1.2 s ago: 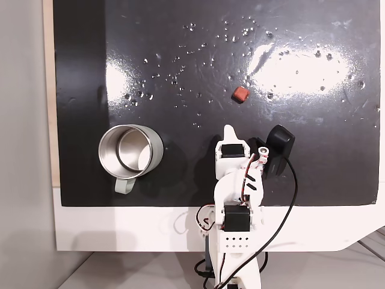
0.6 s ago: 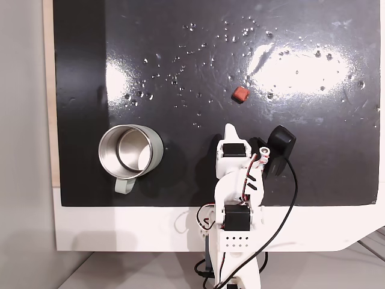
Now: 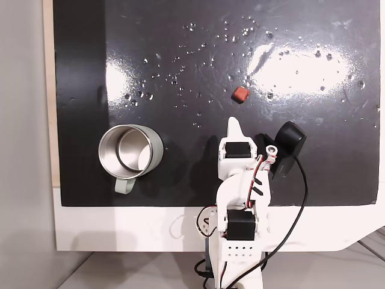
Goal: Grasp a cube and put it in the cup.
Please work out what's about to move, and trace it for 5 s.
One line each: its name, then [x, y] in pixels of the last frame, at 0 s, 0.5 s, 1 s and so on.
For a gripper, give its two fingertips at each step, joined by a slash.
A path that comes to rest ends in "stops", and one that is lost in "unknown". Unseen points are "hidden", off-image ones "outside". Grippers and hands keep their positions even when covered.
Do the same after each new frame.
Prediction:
white robot gripper: [232, 118]/[233, 121] [238, 103]/[238, 107] [241, 93]/[240, 101] [242, 83]/[241, 102] [242, 79]/[240, 105] [244, 79]/[241, 107] [244, 81]/[241, 107] [243, 81]/[240, 106] [242, 82]/[239, 104] [242, 86]/[240, 102] [242, 88]/[240, 101]

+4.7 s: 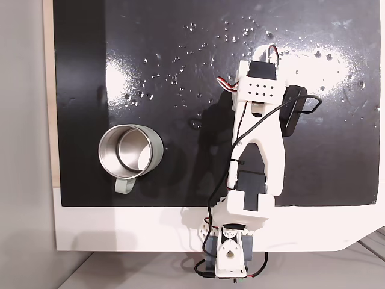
white robot gripper: [242, 88]/[240, 101] [242, 88]/[240, 101] [242, 84]/[240, 97] [242, 77]/[240, 90] [244, 74]/[241, 89] [195, 71]/[197, 85] [164, 100]/[170, 112] [134, 130]/[144, 139] [114, 147]/[128, 156] [111, 147]/[128, 157] [109, 146]/[128, 157]

